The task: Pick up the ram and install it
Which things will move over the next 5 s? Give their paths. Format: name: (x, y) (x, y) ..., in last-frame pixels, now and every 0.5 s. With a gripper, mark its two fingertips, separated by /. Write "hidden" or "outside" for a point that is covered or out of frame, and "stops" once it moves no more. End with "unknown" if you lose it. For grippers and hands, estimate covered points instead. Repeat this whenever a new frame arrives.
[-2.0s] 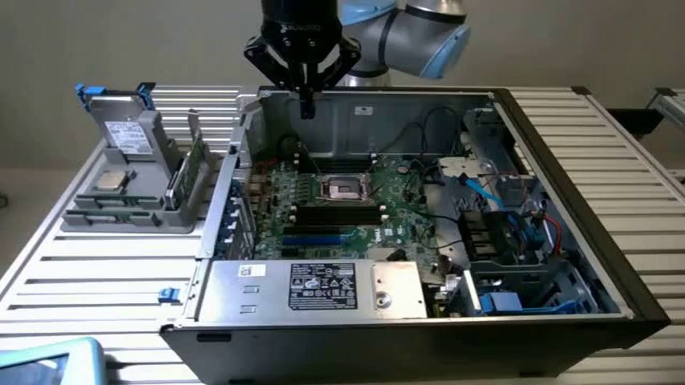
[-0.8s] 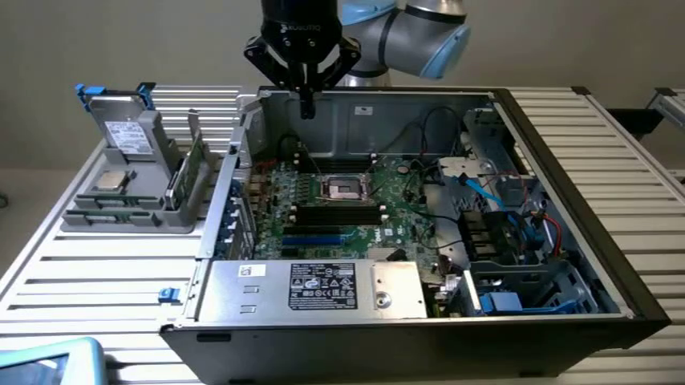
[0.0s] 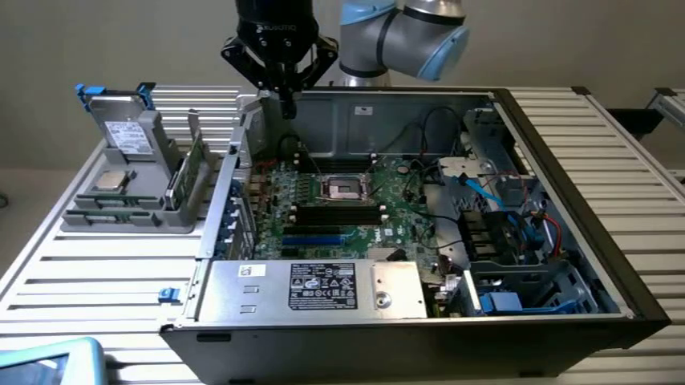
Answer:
gripper: (291, 113)/(290, 113) (278, 114)/(278, 114) (266, 114)/(265, 114) (253, 114)/(253, 114) (237, 115)/(236, 115) (220, 115)/(220, 115) (202, 115)/(201, 115) (184, 116)/(183, 116) (167, 117)/(166, 117) (149, 118)/(148, 118) (131, 119)/(130, 119)

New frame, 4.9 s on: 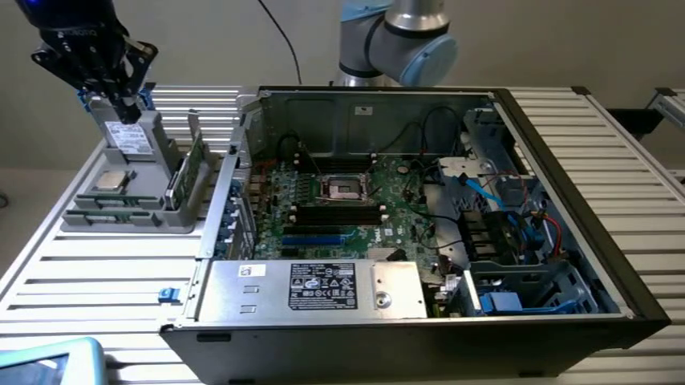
gripper: (134, 119)/(133, 119) (116, 120)/(116, 120) (99, 121)/(98, 121) (82, 122)/(81, 122) (78, 122)/(77, 122) (76, 121)/(75, 121) (76, 121)/(75, 121) (76, 121)/(75, 121) (78, 121)/(74, 121) (86, 121)/(65, 120) (90, 120)/(60, 120)

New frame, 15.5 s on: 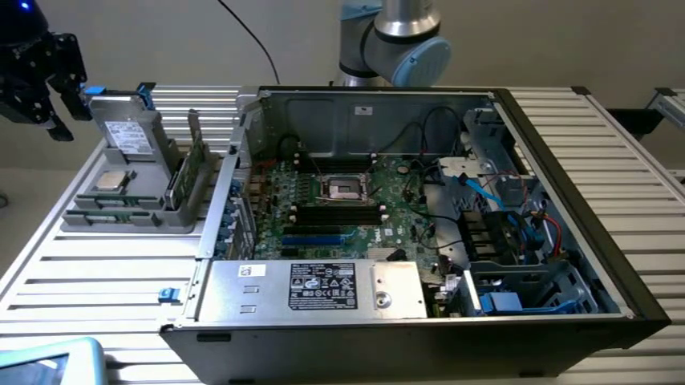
gripper: (83, 120)/(65, 138) (85, 125)/(68, 144) (87, 131)/(71, 149) (84, 137)/(68, 155) (87, 142)/(71, 161) (90, 147)/(74, 166) (93, 151)/(78, 170) (97, 156)/(82, 175) (100, 161)/(86, 179) (102, 167)/(88, 186) (104, 172)/(91, 191)

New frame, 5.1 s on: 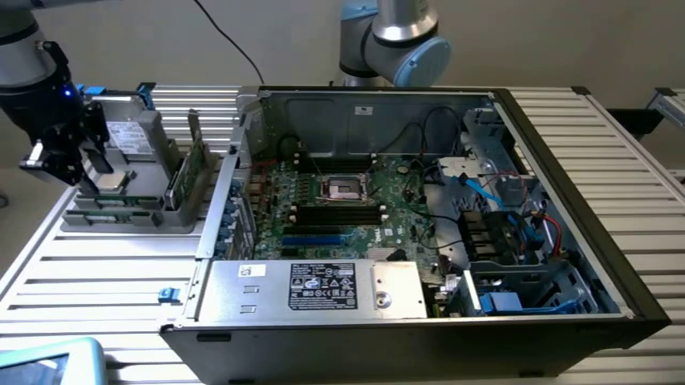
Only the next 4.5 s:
gripper: (105, 173)/(91, 192) (108, 177)/(95, 197) (112, 182)/(99, 201) (114, 186)/(102, 205) (117, 190)/(105, 209) (117, 191)/(105, 210) (117, 191)/(105, 210) (117, 192)/(105, 211) (118, 196)/(106, 215) (119, 198)/(108, 217)

